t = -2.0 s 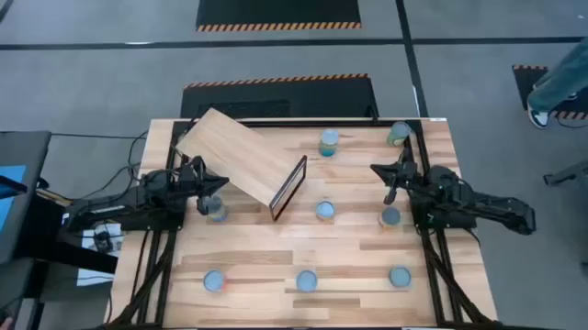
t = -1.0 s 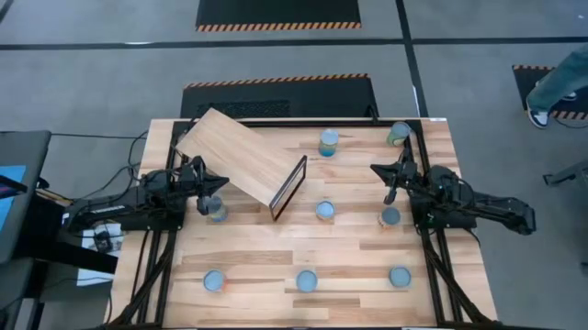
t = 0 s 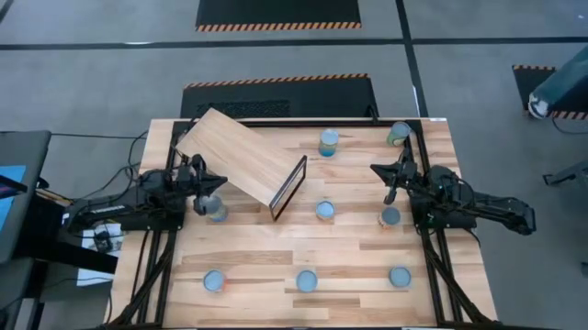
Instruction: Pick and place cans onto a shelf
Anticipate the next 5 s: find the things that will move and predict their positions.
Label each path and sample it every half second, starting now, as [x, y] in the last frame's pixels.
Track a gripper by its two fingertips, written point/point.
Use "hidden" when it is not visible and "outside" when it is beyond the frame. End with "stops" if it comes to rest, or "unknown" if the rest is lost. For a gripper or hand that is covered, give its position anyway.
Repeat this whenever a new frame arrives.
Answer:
small red and white can: [215, 281] [215, 281] [215, 281] [215, 281] [215, 281] [215, 281] [219, 279] [235, 223] [225, 157] [220, 131] [217, 118]
robot's left gripper: [228, 183]/[228, 183] [233, 206]/[233, 206] [233, 233]/[233, 233] [207, 267]/[207, 267] [205, 271]/[209, 277] [208, 267]/[211, 272] [215, 269]/[216, 269] [232, 219]/[232, 219] [214, 143]/[214, 143] [212, 115]/[212, 115] [212, 111]/[213, 111]

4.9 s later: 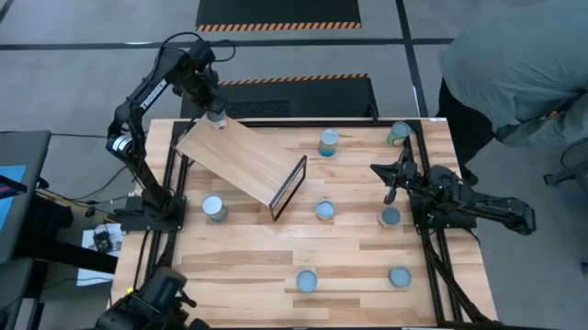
robot's left gripper: [211, 111]/[211, 111] [213, 111]/[213, 111] [213, 111]/[214, 111] [214, 112]/[214, 112] [214, 113]/[215, 113] [217, 114]/[217, 114] [217, 116]/[218, 116] [213, 114]/[216, 115] [215, 109]/[217, 110] [241, 118]/[241, 118] [242, 153]/[243, 154]

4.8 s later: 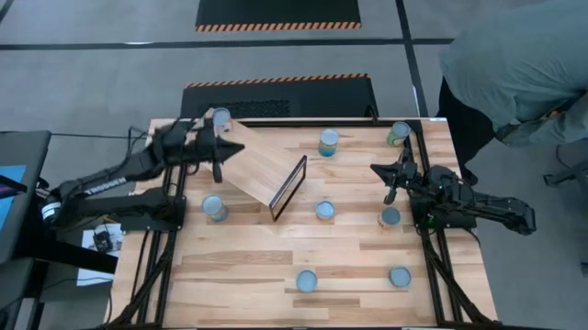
blue and yellow can: [328, 143] [328, 143] [328, 143] [328, 143] [328, 143] [328, 143] [328, 143] [326, 131] [299, 115] [275, 114] [263, 123]
robot's left gripper: [244, 146]/[244, 147] [240, 158]/[240, 158] [238, 156]/[238, 156] [236, 152]/[236, 152] [237, 154]/[237, 154] [238, 154]/[238, 154] [238, 154]/[238, 155] [238, 154]/[238, 154] [238, 154]/[238, 154] [232, 151]/[232, 151] [232, 151]/[232, 151]
robot's right gripper: [370, 166]/[371, 164] [370, 166]/[371, 165] [379, 151]/[379, 150] [347, 141]/[347, 141] [329, 140]/[331, 136] [325, 146]/[328, 138] [327, 143]/[327, 143] [326, 134]/[326, 134] [297, 108]/[298, 108] [266, 130]/[266, 129] [255, 132]/[255, 132]

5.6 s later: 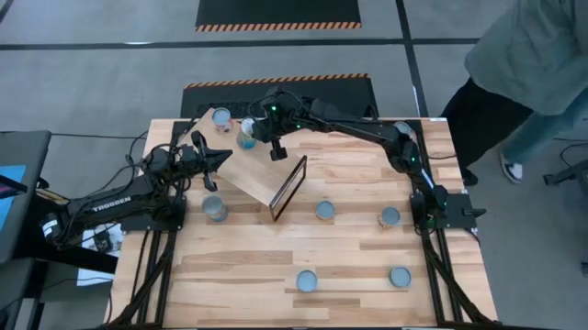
robot's left gripper: [232, 151]/[232, 151] [232, 152]/[232, 152] [233, 154]/[233, 154] [233, 154]/[233, 154] [233, 154]/[233, 154] [233, 154]/[233, 154] [233, 153]/[233, 153] [233, 153]/[233, 153] [239, 157]/[240, 158] [254, 150]/[255, 152] [271, 146]/[271, 146]
robot's right gripper: [253, 137]/[252, 136] [251, 137]/[249, 129] [267, 141]/[267, 141] [254, 154]/[254, 153] [251, 145]/[251, 145] [250, 145]/[250, 145] [259, 148]/[259, 148] [252, 143]/[252, 142] [263, 152]/[263, 151] [282, 141]/[282, 141] [314, 150]/[314, 150]

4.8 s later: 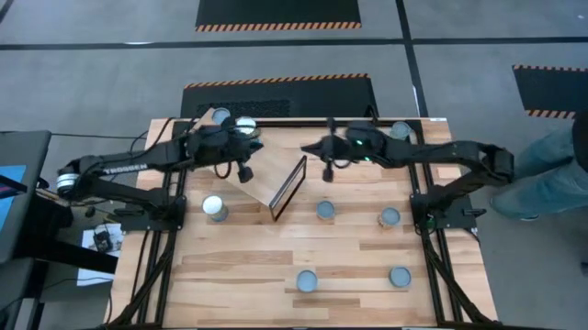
robot's left gripper: [263, 145]/[263, 145] [278, 143]/[278, 143] [271, 141]/[271, 141] [265, 141]/[265, 141] [261, 138]/[261, 138] [260, 136]/[260, 136] [257, 136]/[257, 136] [255, 134]/[255, 134] [270, 159]/[270, 159] [261, 182]/[261, 182] [260, 181]/[260, 181]
robot's right gripper: [303, 148]/[303, 148] [322, 151]/[322, 151] [325, 150]/[325, 150] [325, 150]/[325, 150] [325, 150]/[325, 150] [325, 150]/[325, 150] [325, 150]/[325, 150] [325, 150]/[325, 150] [324, 158]/[324, 158] [320, 186]/[320, 185] [319, 220]/[319, 210]

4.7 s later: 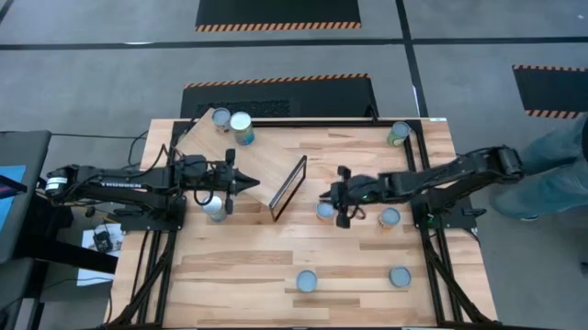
robot's left gripper: [260, 183]/[260, 183] [256, 173]/[256, 173] [241, 166]/[241, 166] [239, 165]/[239, 165] [239, 166]/[239, 166] [239, 166]/[239, 166] [239, 166]/[239, 166] [239, 166]/[239, 166] [239, 166]/[239, 166] [226, 163]/[226, 163] [220, 164]/[220, 164]
robot's right gripper: [319, 202]/[319, 197] [320, 225]/[321, 214] [317, 221]/[317, 215] [314, 216]/[314, 215] [314, 217]/[314, 216] [314, 221]/[314, 220] [316, 224]/[316, 223] [317, 232]/[317, 231] [320, 231]/[320, 230] [323, 221]/[323, 221] [322, 208]/[322, 207]

